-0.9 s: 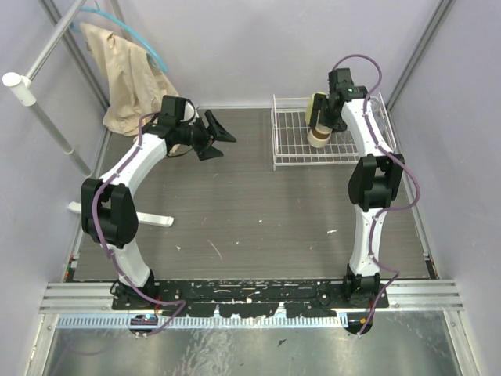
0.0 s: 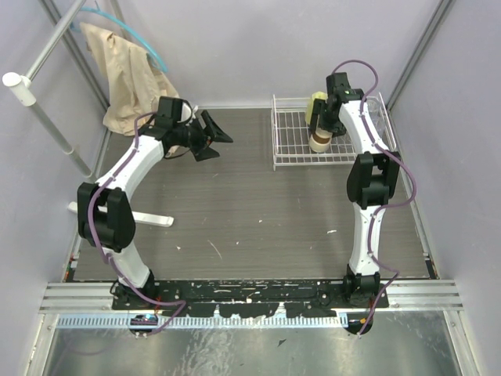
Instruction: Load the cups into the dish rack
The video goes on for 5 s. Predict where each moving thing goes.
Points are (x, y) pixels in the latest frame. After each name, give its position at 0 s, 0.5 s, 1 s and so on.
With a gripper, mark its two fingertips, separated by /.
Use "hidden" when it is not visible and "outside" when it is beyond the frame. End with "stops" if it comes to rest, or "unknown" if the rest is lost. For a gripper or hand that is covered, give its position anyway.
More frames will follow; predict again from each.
robot's left gripper: (219, 154)/(231, 141) (218, 154)/(230, 141) (205, 151)/(222, 138) (185, 164)/(204, 152) (163, 178)/(187, 174) (157, 190)/(181, 194) (154, 182)/(178, 183) (147, 180)/(171, 178) stops
robot's right gripper: (313, 133)/(332, 136) (311, 134)/(335, 137) (315, 125)/(343, 128) (326, 159)/(357, 162) (319, 176)/(348, 180) (318, 177)/(346, 181) (322, 192)/(350, 192) (327, 192)/(353, 192) (326, 186)/(352, 187) (328, 178)/(354, 180) (329, 179)/(354, 181)

